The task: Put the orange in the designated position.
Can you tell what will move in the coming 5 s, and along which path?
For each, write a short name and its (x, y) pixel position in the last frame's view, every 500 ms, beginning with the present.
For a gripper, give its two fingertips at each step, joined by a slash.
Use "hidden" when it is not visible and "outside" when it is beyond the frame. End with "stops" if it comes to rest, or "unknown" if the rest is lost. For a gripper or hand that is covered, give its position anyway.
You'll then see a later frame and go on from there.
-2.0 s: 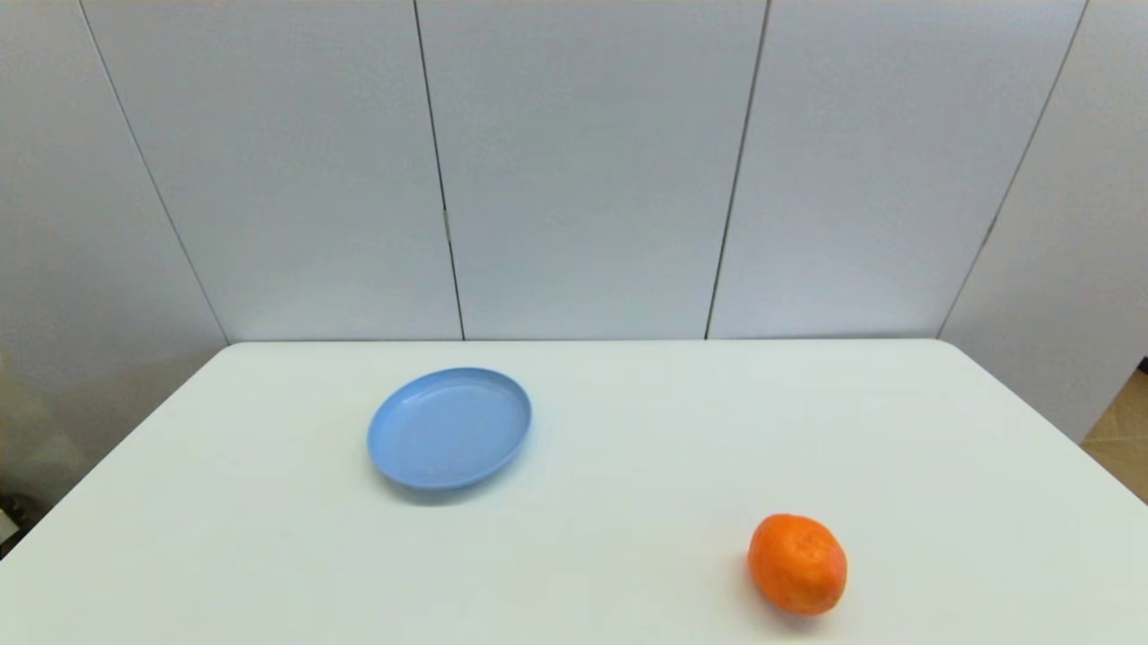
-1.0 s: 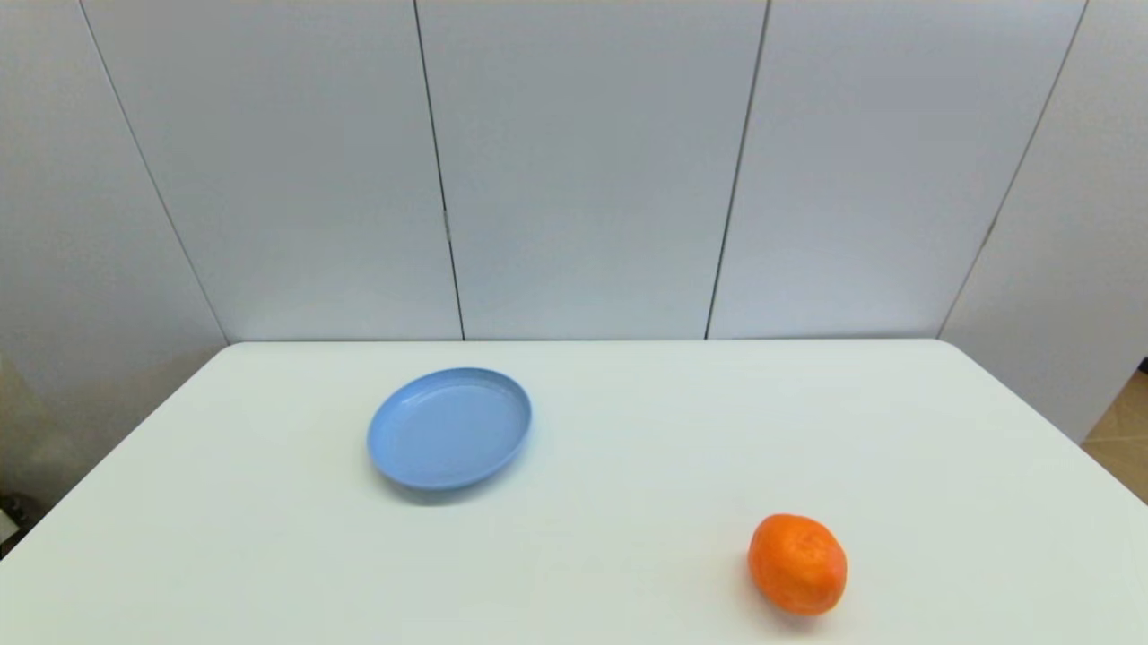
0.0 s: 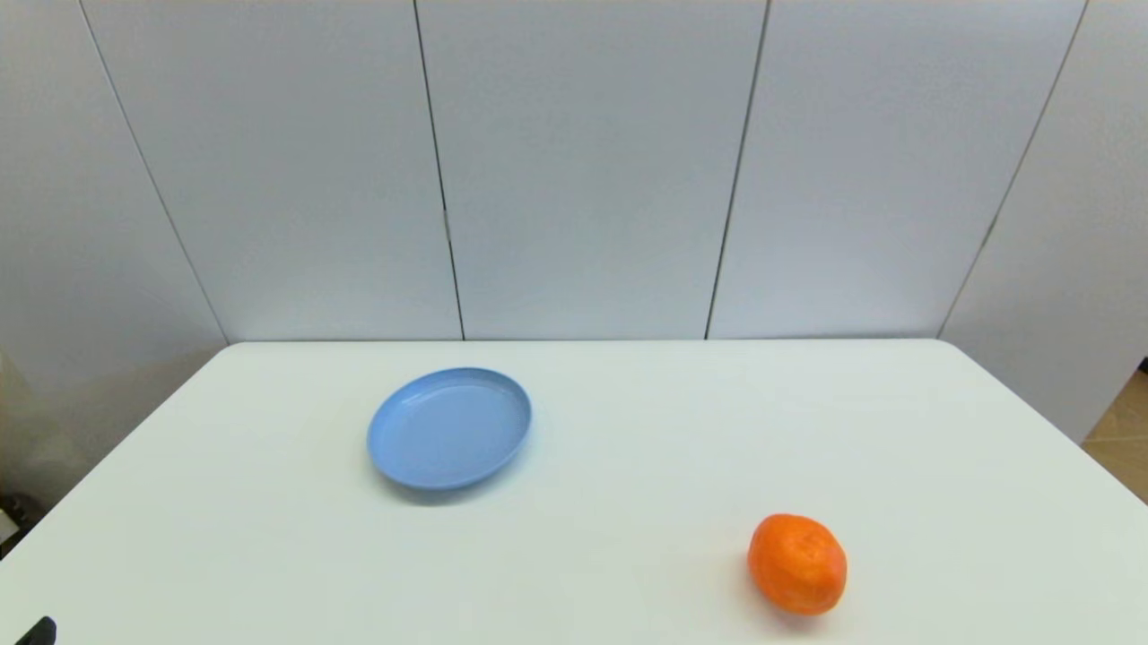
orange: (798, 564) (798, 564) (798, 564) (798, 564) (798, 564) (798, 564) (798, 564) (798, 563) (791, 547) (784, 530) (765, 486)
black robot gripper: (50, 622)/(0, 532) (162, 523)/(73, 438) (371, 451)/(285, 367) (573, 490)/(491, 392) (712, 507)/(626, 416) (801, 539)/(715, 449) (839, 570)/(752, 477) (869, 597)/(784, 503) (854, 580)/(778, 497) (840, 563)/(773, 492) (814, 517)/(756, 457)

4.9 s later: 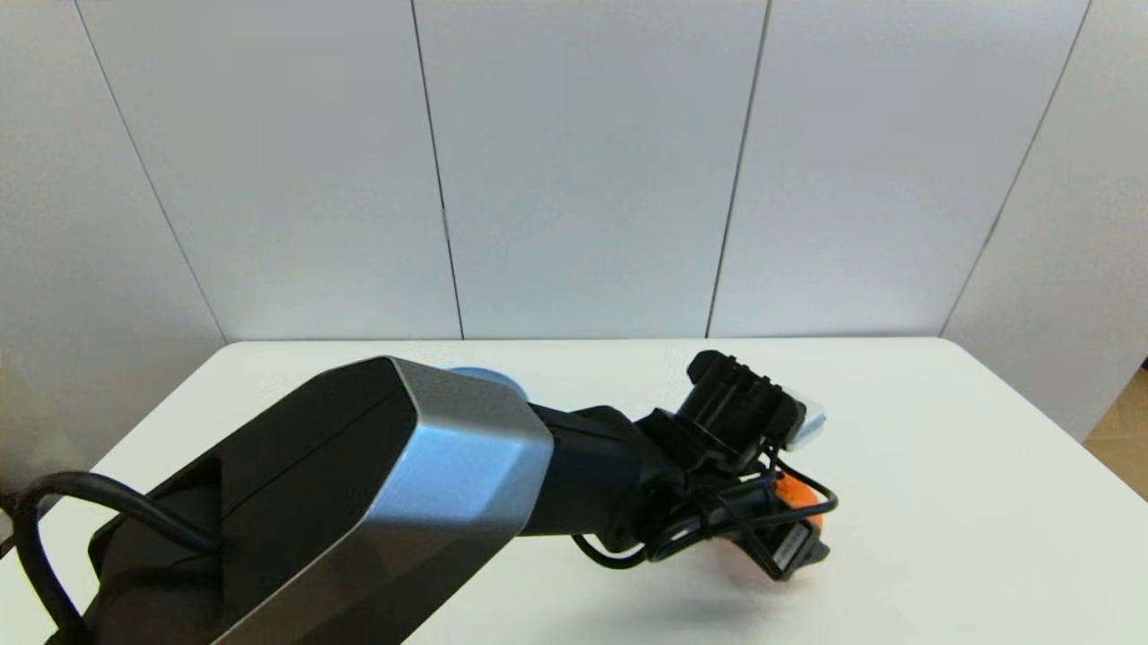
orange: (778, 518) (713, 410) (593, 343) (494, 294) (478, 316) (468, 331) stops
black robot gripper: (829, 550)/(770, 487) (759, 436)/(706, 384) (633, 358)/(584, 322) (529, 300)/(483, 277) (511, 320)/(467, 299) (499, 332)/(454, 312) (498, 322)/(443, 298) (485, 293)/(427, 266) (438, 264)/(362, 230) (333, 272)/(237, 242) (170, 373)/(82, 330)

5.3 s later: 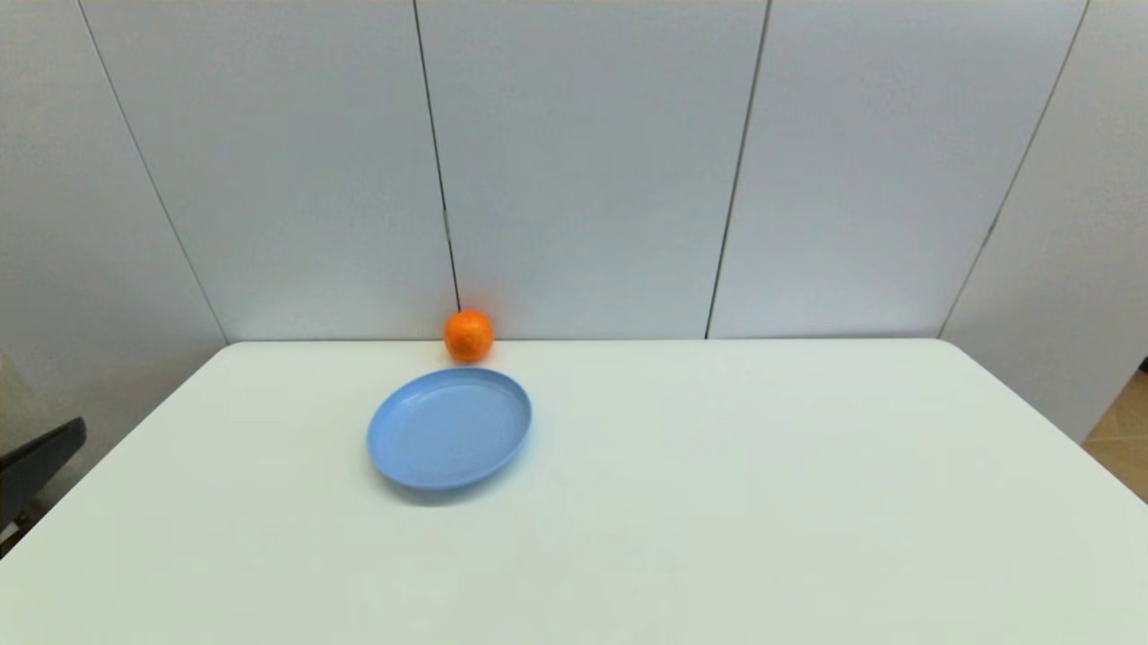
black robot gripper: (83, 426)/(0, 376) outside (33, 592)/(0, 517) (54, 636)/(0, 552) outside outside outside outside outside outside outside

